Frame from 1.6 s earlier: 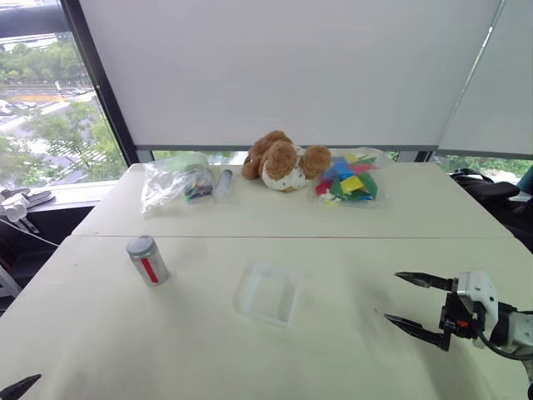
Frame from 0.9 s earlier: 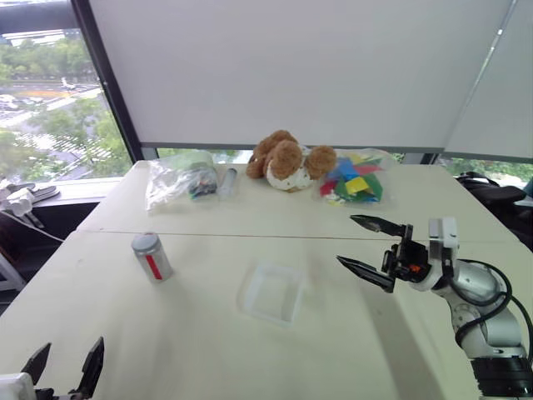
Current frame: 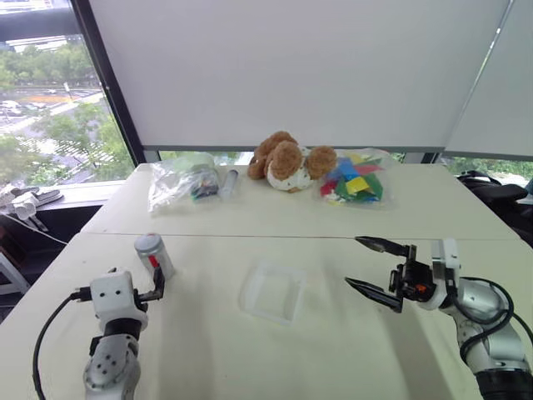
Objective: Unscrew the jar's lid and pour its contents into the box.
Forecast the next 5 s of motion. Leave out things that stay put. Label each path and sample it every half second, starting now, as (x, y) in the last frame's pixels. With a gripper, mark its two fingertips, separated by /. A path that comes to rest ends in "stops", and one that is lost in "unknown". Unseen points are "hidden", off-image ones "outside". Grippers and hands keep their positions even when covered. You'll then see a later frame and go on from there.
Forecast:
silver jar with red stripe: (152, 261) (153, 259) (155, 258) (207, 242) (241, 254) (256, 265) (264, 275) (260, 278) (248, 258) stops
grey round jar lid: (143, 245) (146, 244) (149, 242) (199, 219) (238, 232) (253, 242) (261, 251) (257, 252) (246, 233) stops
left gripper: (116, 267)/(159, 263) (127, 259)/(163, 256) (138, 250)/(167, 248) (207, 228)/(222, 244) (242, 240)/(255, 261) (257, 248)/(268, 273) (266, 256)/(277, 286) (265, 259)/(275, 291) (252, 242)/(261, 265) stops
right gripper: (354, 238)/(345, 278) (356, 239)/(346, 279) (358, 239)/(346, 279) (298, 206)/(289, 248) (259, 207)/(246, 243) (245, 222)/(239, 256) (245, 235)/(251, 267) (241, 221)/(253, 270) (239, 211)/(231, 252) (238, 210)/(231, 249) (241, 209)/(236, 248)

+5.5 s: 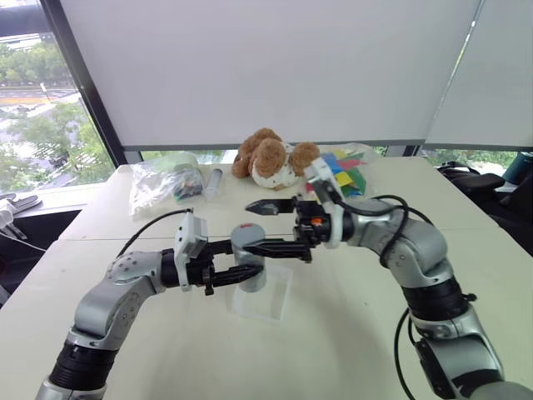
silver jar with red stripe: (250, 261) (250, 260) (250, 260) (249, 262) (249, 261) (240, 255) (224, 248) (223, 243) (227, 234) (238, 232) (232, 231)
grey round jar lid: (248, 237) (248, 236) (248, 237) (248, 239) (247, 236) (291, 245) (366, 264) (380, 279) (384, 283) stops
small brown capsule: hidden hidden hidden hidden hidden hidden hidden hidden hidden (252, 259) (250, 279)
left gripper: (253, 245)/(263, 268) (253, 245)/(264, 267) (253, 245)/(264, 267) (253, 247)/(264, 270) (252, 246)/(263, 269) (242, 241)/(254, 262) (226, 235)/(239, 253) (226, 235)/(236, 242) (230, 237)/(237, 224) (243, 244)/(247, 220) (238, 243)/(239, 218)
right gripper: (244, 208)/(242, 248) (235, 210)/(229, 247) (252, 212)/(250, 248) (247, 216)/(248, 252) (235, 219)/(236, 248) (282, 231)/(278, 252) (363, 250)/(351, 266) (367, 263)/(355, 287) (349, 263)/(342, 305) (344, 263)/(337, 308) (345, 262)/(336, 305)

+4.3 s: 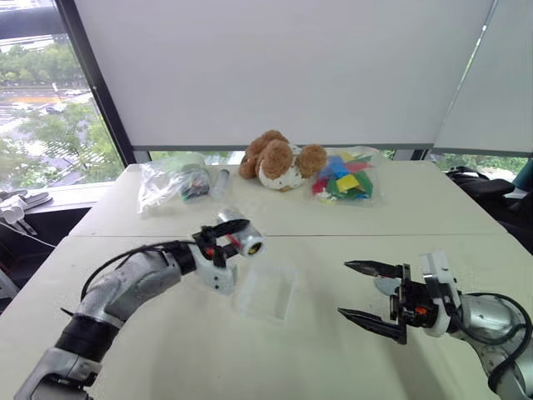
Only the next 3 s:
silver jar with red stripe: (240, 233) (234, 231) (229, 230) (191, 241) (121, 267) (103, 278) (107, 279)
small brown capsule: (252, 251) (251, 271) (249, 291) (248, 302) stops
left gripper: (245, 245)/(250, 221) (240, 244)/(242, 219) (235, 242)/(234, 217) (189, 243)/(199, 231) (110, 262)/(134, 259) (87, 278)/(120, 274) (81, 304)/(116, 316)
right gripper: (344, 263)/(337, 309) (345, 262)/(336, 306) (345, 261)/(335, 303) (340, 250)/(330, 294) (325, 241)/(317, 287) (322, 242)/(314, 288) (358, 261)/(353, 309)

